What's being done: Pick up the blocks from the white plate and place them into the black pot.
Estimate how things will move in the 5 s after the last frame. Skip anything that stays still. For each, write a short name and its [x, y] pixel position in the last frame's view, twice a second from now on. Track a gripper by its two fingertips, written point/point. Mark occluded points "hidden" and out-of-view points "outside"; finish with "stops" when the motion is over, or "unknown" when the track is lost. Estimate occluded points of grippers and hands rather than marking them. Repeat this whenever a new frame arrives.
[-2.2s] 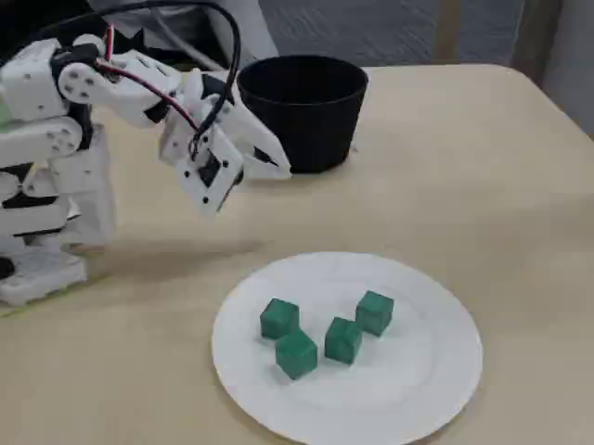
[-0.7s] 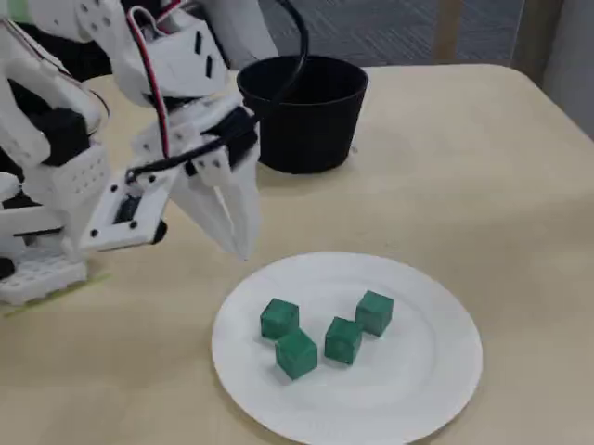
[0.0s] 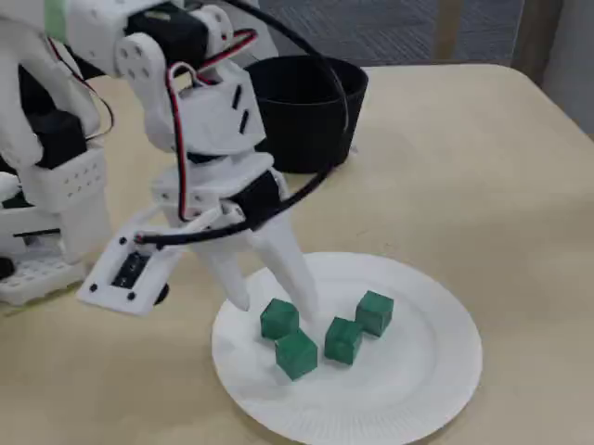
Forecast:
green cube: [296, 353] [296, 353] [297, 353] [299, 353] [392, 174] [327, 45] hidden hidden hidden hidden hidden
gripper: [246, 311]/[308, 327] [263, 334]/[325, 359] [277, 351]/[334, 375] [295, 362]/[313, 371] [395, 223]/[417, 217] [332, 45]/[345, 30] [309, 55]/[318, 41] [321, 73]/[336, 52] [323, 77]/[325, 74] [326, 178]/[326, 178] [343, 246]/[343, 246]

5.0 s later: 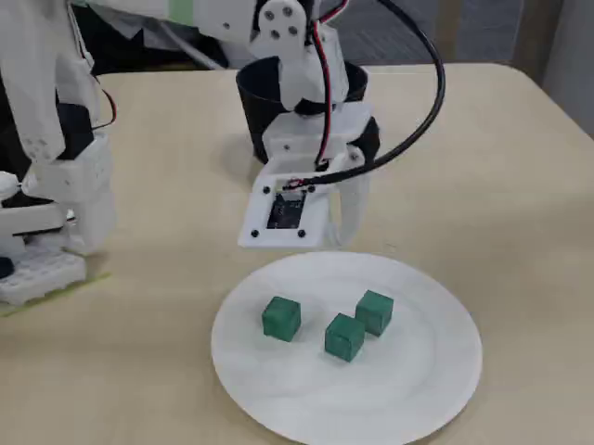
green cube: [374, 312] [374, 312] [376, 313] [376, 315] [375, 316] [390, 260] [368, 126] hidden hidden hidden hidden
gripper: [343, 246]/[343, 246] [317, 268]/[361, 279] [326, 292]/[374, 308] [343, 301]/[394, 315] [369, 316]/[389, 321] [402, 273]/[423, 273] [376, 132]/[396, 125] [279, 31]/[294, 21] [267, 36]/[280, 26] [304, 51]/[318, 40] [316, 71]/[316, 70]

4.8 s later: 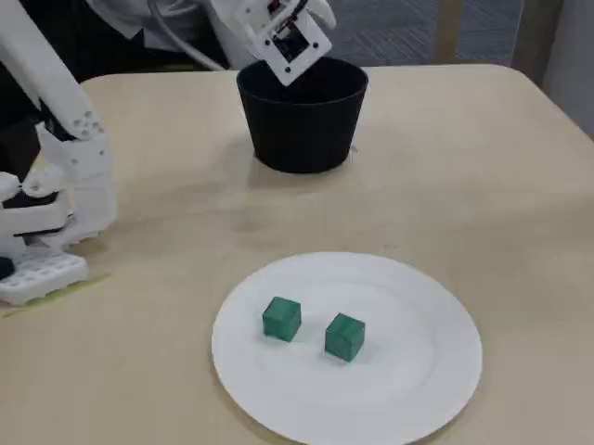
green cube: [344, 337] [344, 337] [344, 337] [344, 337] [345, 337] [349, 338] [355, 341] [396, 307] [408, 56] [310, 29] [299, 62]
gripper: [305, 54]/[334, 30] [324, 153]/[324, 153] [289, 269]/[289, 269] [327, 308]/[352, 312] [313, 314]/[369, 329] [338, 334]/[395, 349] [338, 346]/[384, 361] [381, 327]/[403, 332] [414, 61]/[433, 48] [306, 40]/[318, 28] [299, 75]/[313, 60]

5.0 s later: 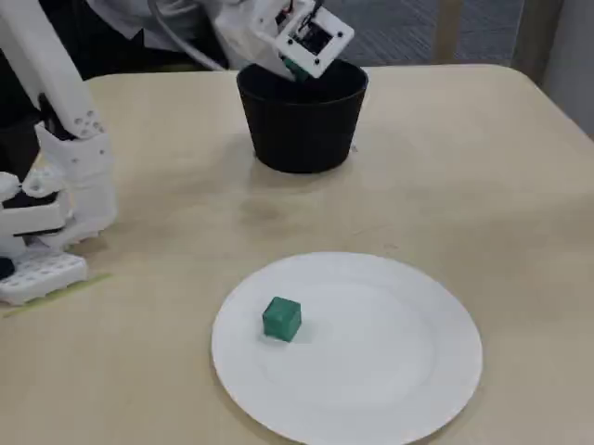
green cube: [281, 318] [281, 318] [281, 318] [281, 318] [281, 318] [281, 318] [277, 317] [279, 268] [303, 152] [326, 36] hidden
gripper: [299, 76]/[317, 55] [316, 73]/[316, 73] [290, 229]/[290, 229] [283, 272]/[283, 272] [257, 288]/[318, 295] [246, 305]/[317, 322] [249, 312]/[316, 330] [273, 317]/[292, 322] [379, 169]/[398, 157] [321, 44]/[332, 30] [290, 63]/[300, 49]

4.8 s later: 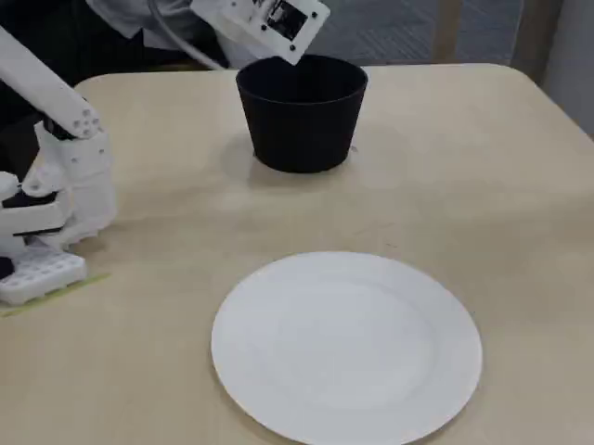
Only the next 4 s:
gripper: [293, 43]/[303, 29] [293, 65]/[305, 45] [311, 72]/[311, 71] [373, 129]/[373, 129] [313, 155]/[313, 155] [287, 188]/[287, 188] stops

